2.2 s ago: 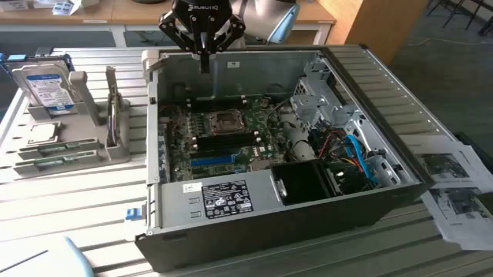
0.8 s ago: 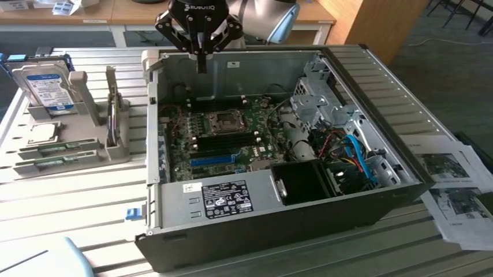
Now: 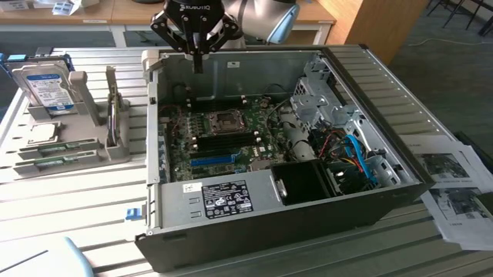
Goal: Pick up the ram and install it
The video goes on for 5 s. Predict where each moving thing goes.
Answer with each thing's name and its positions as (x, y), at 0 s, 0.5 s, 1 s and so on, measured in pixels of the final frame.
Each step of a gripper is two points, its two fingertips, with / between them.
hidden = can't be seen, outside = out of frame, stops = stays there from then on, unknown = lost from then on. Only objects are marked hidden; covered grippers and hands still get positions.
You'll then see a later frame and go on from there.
black robot gripper: (196, 73)/(201, 73) (193, 73)/(198, 73) (191, 73)/(195, 73) (188, 74)/(192, 74) (185, 74)/(189, 74) (181, 74)/(185, 74) (177, 74)/(181, 74) (173, 75)/(177, 75) (169, 75)/(173, 75) (164, 75)/(168, 75) (158, 75)/(163, 75)

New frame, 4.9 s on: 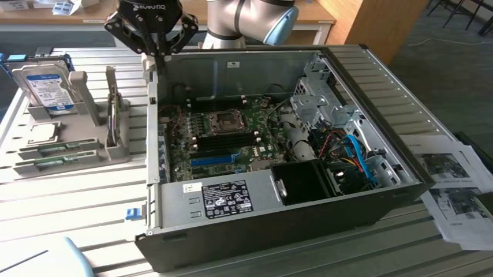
black robot gripper: (159, 75)/(164, 75) (154, 75)/(159, 75) (149, 76)/(154, 76) (143, 76)/(148, 76) (136, 76)/(141, 76) (130, 76)/(135, 76) (125, 77)/(130, 77) (119, 77)/(125, 77) (114, 77)/(119, 77) (108, 78)/(113, 78) (101, 78)/(107, 78)

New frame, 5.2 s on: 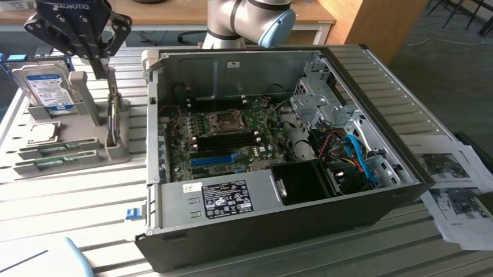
black robot gripper: (99, 78)/(104, 78) (91, 79)/(97, 79) (84, 80)/(90, 79) (76, 80)/(82, 79) (68, 81)/(74, 80) (60, 81)/(66, 80) (52, 82)/(58, 81) (42, 82)/(49, 81) (32, 82)/(39, 82) (23, 83)/(30, 82) (14, 83)/(21, 82)

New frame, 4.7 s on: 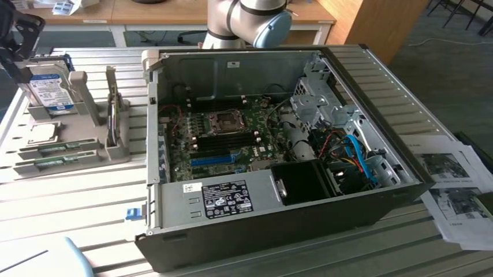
black robot gripper: (19, 83)/(26, 82) (10, 83)/(17, 82) (4, 83)/(11, 82) (3, 83)/(10, 82) (2, 83)/(8, 82) (4, 80)/(11, 79) (6, 77)/(13, 77) stops

